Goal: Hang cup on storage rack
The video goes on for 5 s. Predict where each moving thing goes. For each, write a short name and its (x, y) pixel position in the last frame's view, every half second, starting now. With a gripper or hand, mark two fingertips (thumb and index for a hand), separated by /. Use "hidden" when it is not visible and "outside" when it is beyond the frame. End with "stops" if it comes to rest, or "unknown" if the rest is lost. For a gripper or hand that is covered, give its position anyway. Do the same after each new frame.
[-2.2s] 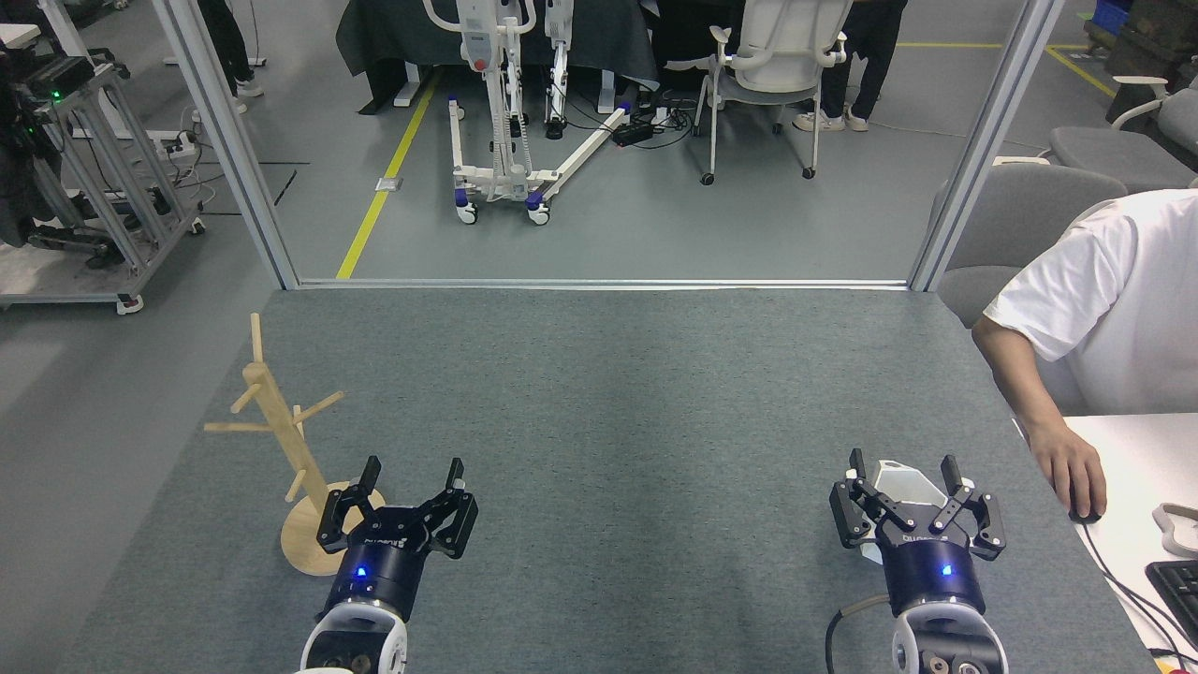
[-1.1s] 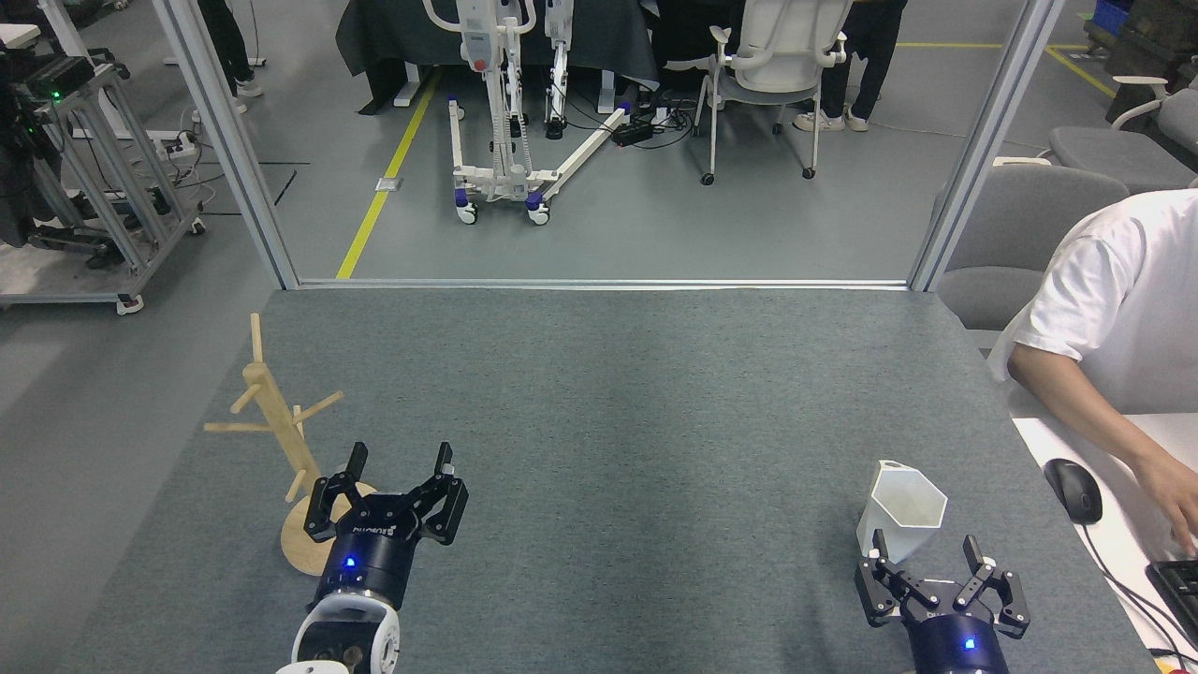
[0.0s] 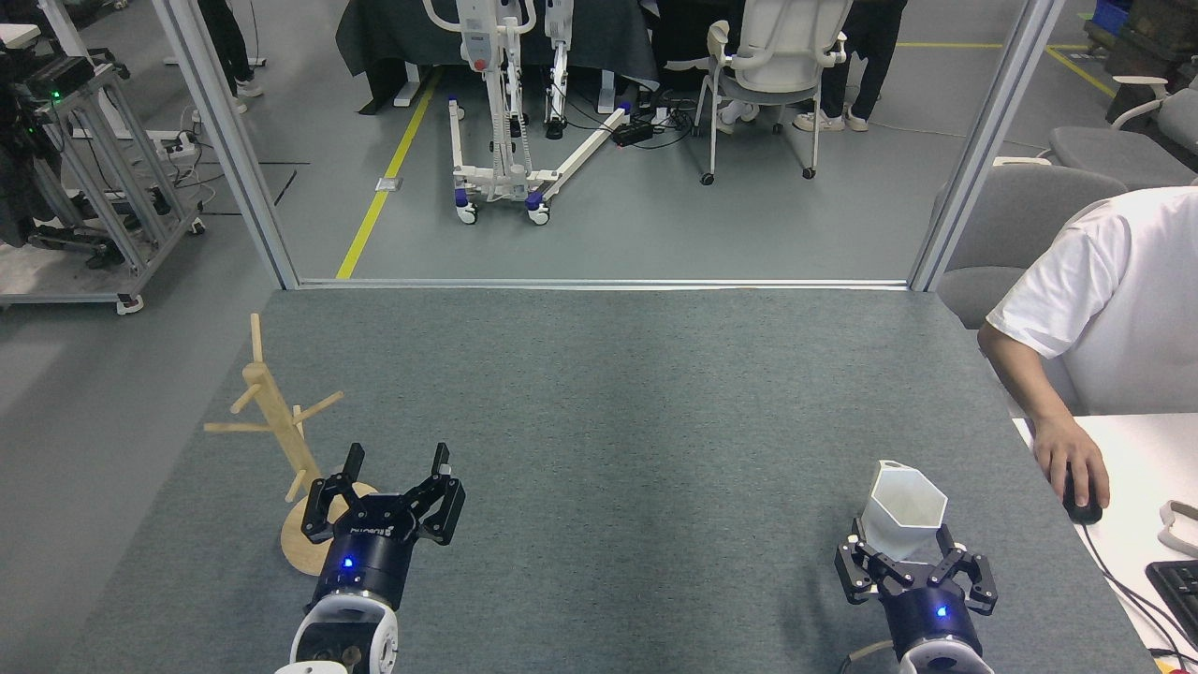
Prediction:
white hexagonal cup: (902, 511) (893, 502) (893, 500) (896, 500) (897, 494) (915, 445) (923, 369) (874, 321) (819, 290) (789, 286) (765, 286)
robot's left gripper: (367, 443)/(443, 443) (366, 442)/(443, 442) (366, 443)/(443, 443) (364, 434)/(442, 435) (363, 427)/(442, 428) (368, 425)/(446, 427) (388, 423)/(464, 427) (394, 420)/(470, 424) (401, 421)/(477, 425) (393, 425)/(470, 429) (393, 441)/(471, 448)
robot's right gripper: (940, 530)/(863, 525) (930, 506)/(856, 501) (931, 493)/(857, 488) (931, 487)/(869, 483) (918, 482)/(891, 481) (941, 425)/(914, 423) (952, 338)/(921, 335) (907, 292)/(879, 289) (836, 261)/(818, 260) (812, 260)/(791, 258) (783, 261)/(762, 259)

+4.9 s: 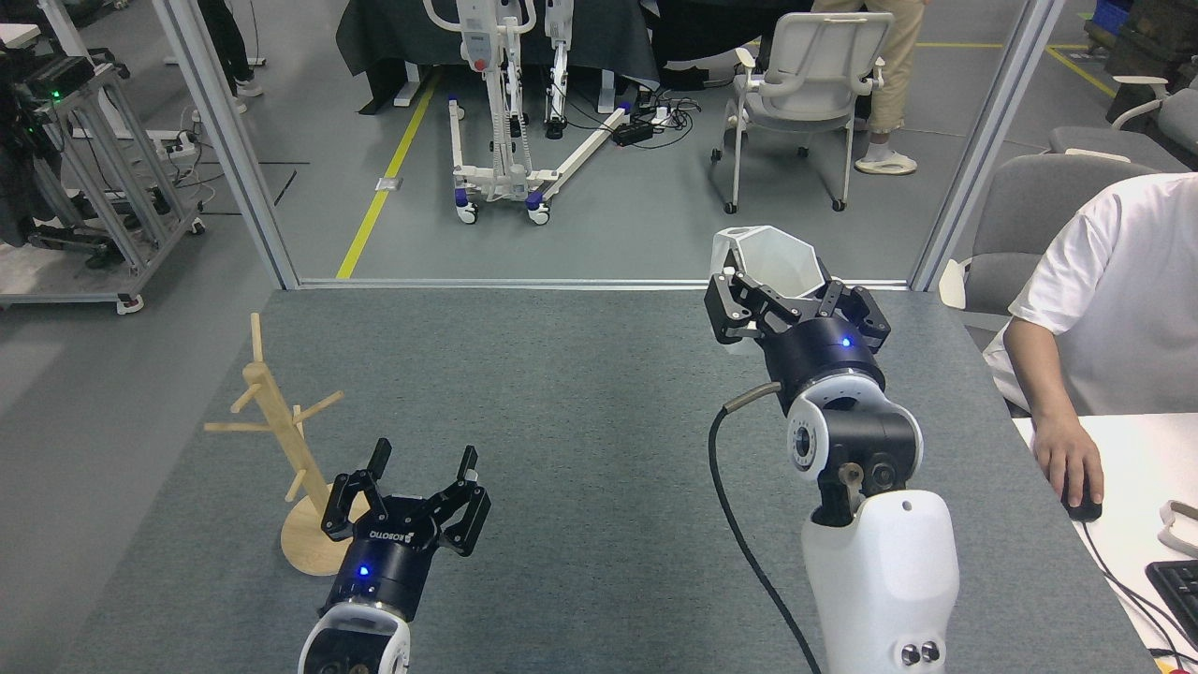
white hexagonal cup: (767, 285) (754, 296) (710, 329) (706, 336) (704, 336) (700, 339) (697, 340) (694, 341) stops
hand on the left: (1045, 474)/(1058, 496) (1045, 472)/(1058, 494) (1045, 472)/(1058, 494) (1045, 472)/(1058, 494) (1062, 445)/(1088, 462) (1110, 371)/(1173, 373) (1076, 436)/(1111, 447) (1065, 437)/(1094, 444) (1079, 338)/(1111, 351) (1094, 320)/(1130, 337) (1096, 459)/(1123, 470)
robot's left gripper: (394, 439)/(471, 447) (454, 438)/(531, 458) (572, 388)/(646, 426) (594, 367)/(666, 408) (623, 352)/(692, 395) (663, 354)/(730, 407) (663, 358)/(727, 410) (676, 356)/(712, 385) (693, 370)/(693, 370) (693, 374)/(693, 374) (691, 380)/(691, 380)
robot's right gripper: (785, 261)/(764, 259) (770, 271)/(749, 269) (726, 306)/(706, 304) (724, 311)/(703, 310) (723, 312)/(703, 311) (719, 315)/(699, 314) (714, 314)/(694, 313) (713, 317)/(693, 316) (708, 317)/(689, 317) (740, 325)/(657, 322) (736, 320)/(653, 315)

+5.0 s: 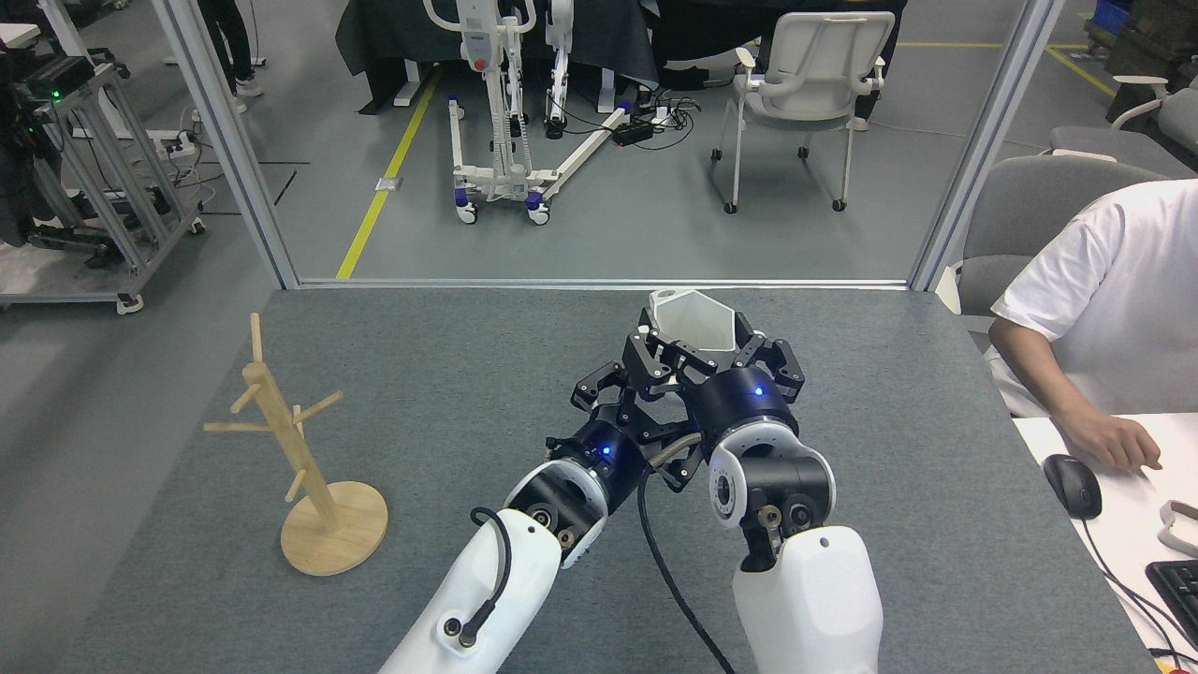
white hexagonal cup: (689, 344) (689, 350) (685, 387) (642, 368) (493, 309) (340, 267) (190, 204) (69, 256) (35, 375) (85, 442) (122, 475)
hand on the left: (1097, 459)/(1125, 470) (1086, 462)/(1108, 476) (1084, 450)/(1106, 464) (1059, 383)/(1083, 390) (1049, 354)/(1061, 366) (1062, 347)/(1050, 359) (1060, 340)/(1047, 361) (1076, 341)/(1062, 367) (1105, 349)/(1093, 371) (1124, 343)/(1114, 360) (1122, 332)/(1111, 348)
hand on the right: outside outside outside outside (1145, 340)/(1121, 355) (1111, 347)/(1083, 367) (1095, 365)/(1075, 390) (1092, 377)/(1076, 401) (1109, 381)/(1085, 403) (1138, 370)/(1103, 393) (1148, 353)/(1112, 373)
robot's left gripper: (690, 379)/(690, 379) (688, 386)/(688, 386) (686, 419)/(686, 419) (663, 394)/(663, 394) (516, 334)/(516, 334) (378, 292)/(378, 292) (265, 219)/(265, 219) (102, 263)/(102, 263) (57, 378)/(57, 378) (150, 440)/(150, 440) (176, 485)/(176, 485)
robot's right gripper: (736, 324)/(653, 320) (773, 278)/(693, 255) (949, 347)/(884, 300) (1024, 489)/(946, 463) (1023, 489)/(942, 470) (1018, 484)/(937, 465) stops

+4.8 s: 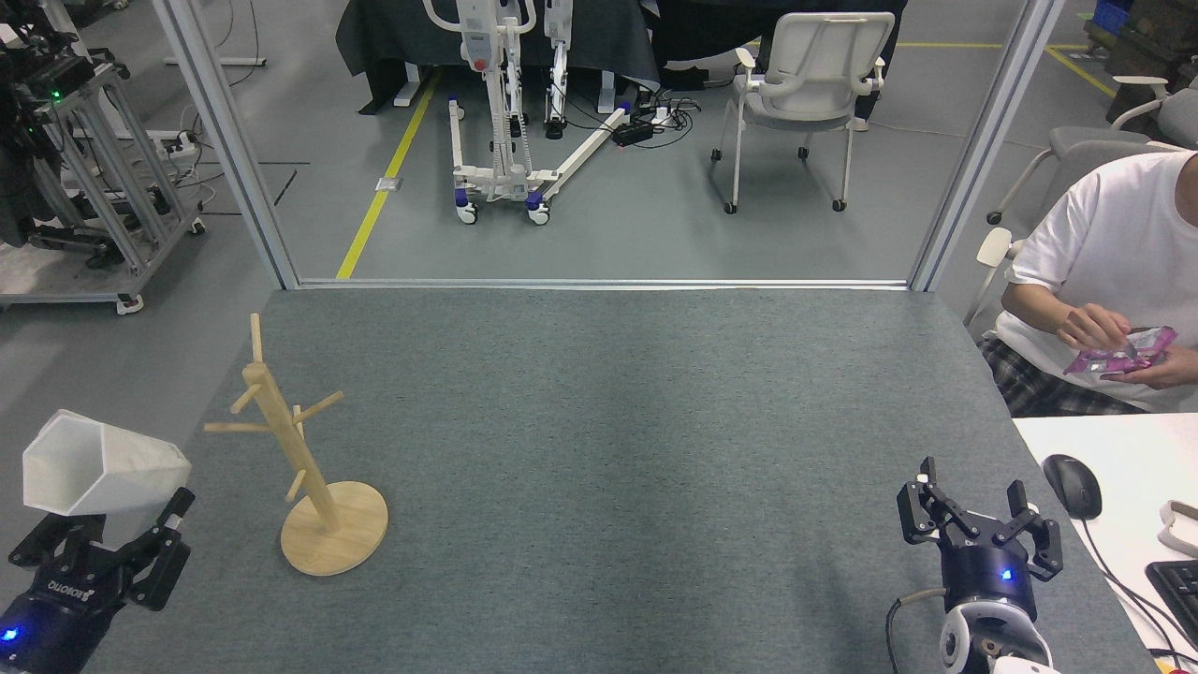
white hexagonal cup: (105, 472) (157, 481) (190, 485) (195, 480) (205, 474) (203, 473) (165, 471) (128, 472) (148, 462) (205, 482) (221, 487)
hand on the left: (1129, 331)/(1117, 348) (1108, 333)/(1097, 348) (1085, 337)/(1075, 349) (1084, 333)/(1072, 342) (1101, 334)/(1082, 340) (1111, 309)/(1092, 333) (1126, 308)/(1113, 330) (1142, 281)/(1126, 294) (1178, 205)/(1188, 183) outside outside
hand on the right: (1149, 354)/(1112, 376) (1146, 350)/(1111, 367) (1146, 346)/(1111, 357) (1146, 330)/(1113, 351) (1150, 340)/(1114, 356) (1155, 340)/(1119, 351) (1160, 328)/(1126, 339) (1159, 308)/(1127, 321) outside outside outside
robot's left gripper: (158, 470)/(158, 470) (208, 489)/(208, 489) (232, 501)/(232, 501) (228, 492)/(228, 492) (237, 494)/(237, 494) (233, 491)/(233, 491) (199, 485)/(199, 485) (149, 494)/(149, 494) (163, 487)/(163, 487) (204, 506)/(204, 506) (205, 512)/(205, 512)

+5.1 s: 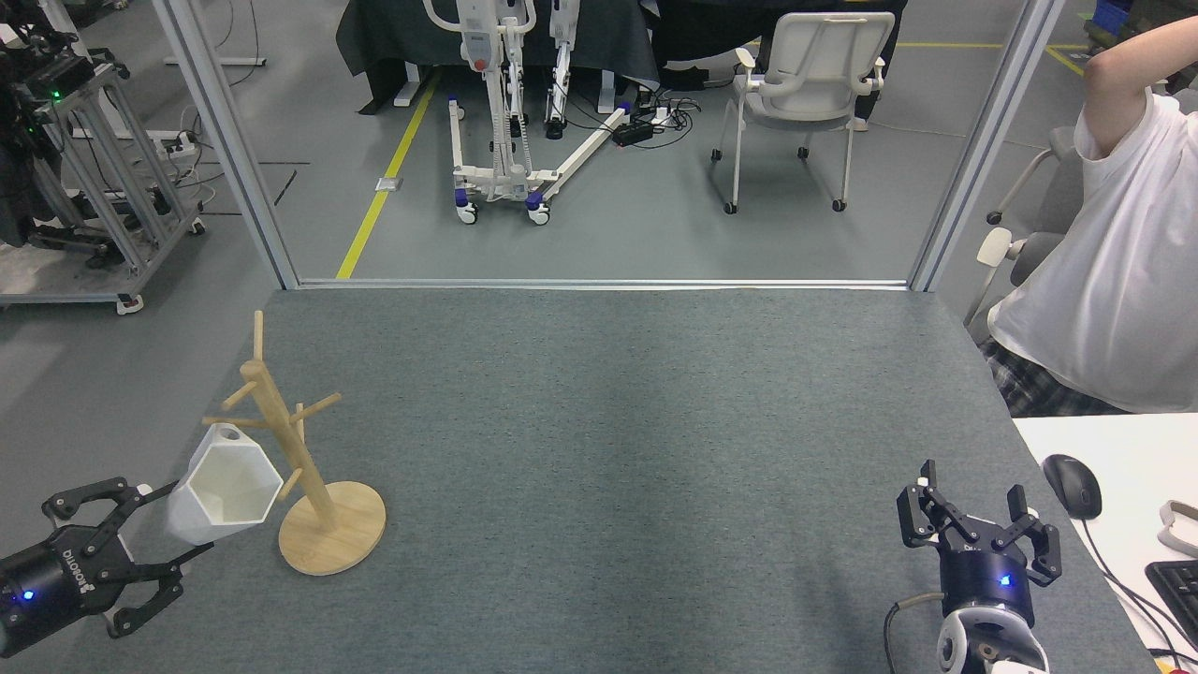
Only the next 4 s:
white hexagonal cup: (223, 487) (227, 469) (217, 456) (221, 451) (231, 451) (235, 468) stops
hand on the left: outside outside outside outside outside (1148, 169)/(1169, 159) (1100, 235)/(1109, 249) (1075, 307)/(1065, 328) (1006, 324)/(992, 336)
hand on the right: outside outside outside outside outside (1174, 192)/(1150, 213) (1137, 249)/(1110, 265) (1141, 338)/(1110, 350) (1147, 373)/(1114, 383)
robot's left gripper: (205, 513)/(205, 513) (213, 499)/(213, 499) (201, 478)/(201, 478) (204, 483)/(204, 483) (176, 442)/(233, 507) (148, 462)/(215, 516) (148, 515)/(225, 565) (375, 507)/(444, 568) (466, 458)/(535, 482)
robot's right gripper: (1013, 490)/(933, 469) (1014, 489)/(934, 468) (1016, 490)/(935, 469) (1015, 490)/(935, 469) (1015, 491)/(935, 470) (1015, 493)/(935, 471) (1017, 485)/(937, 465) (948, 410)/(869, 401) (945, 496)/(860, 485)

